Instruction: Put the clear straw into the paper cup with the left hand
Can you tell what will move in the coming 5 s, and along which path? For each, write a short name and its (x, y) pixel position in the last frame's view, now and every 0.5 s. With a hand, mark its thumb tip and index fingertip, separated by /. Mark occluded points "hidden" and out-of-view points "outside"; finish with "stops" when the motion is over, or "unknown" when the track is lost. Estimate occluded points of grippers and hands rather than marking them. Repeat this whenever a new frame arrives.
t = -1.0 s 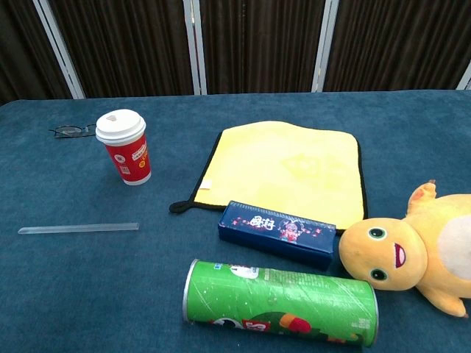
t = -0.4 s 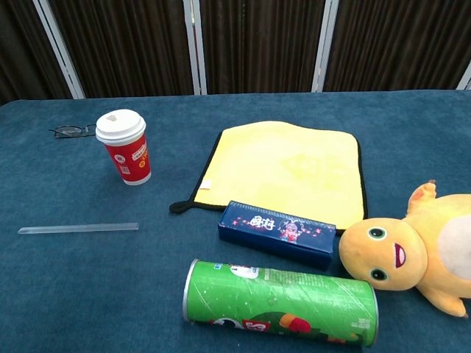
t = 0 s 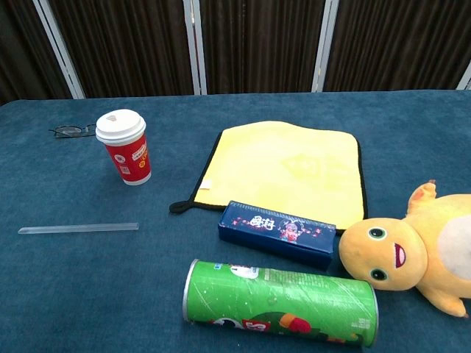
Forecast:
clear plastic straw: (79, 229) (79, 229) (79, 229) (79, 229) (79, 229) (79, 229) (82, 189) (104, 68) (117, 49) (114, 44) (116, 56)
left robot hand: outside outside (0, 218)/(5, 201) (61, 225)/(68, 211) (89, 232)/(96, 219) (93, 236)/(93, 227) (99, 196)/(97, 186) (114, 72)/(107, 60) (126, 42)/(120, 33) (123, 37)/(117, 29) (123, 50)/(117, 42)

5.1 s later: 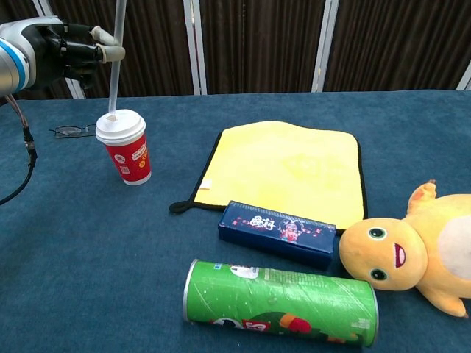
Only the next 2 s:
clear plastic straw: (116, 59) (115, 66) (117, 90) (113, 124) (116, 130)
left robot hand: (124, 53)/(118, 45) (122, 60)/(116, 51) (123, 74)/(119, 65) (109, 65)/(103, 49) outside

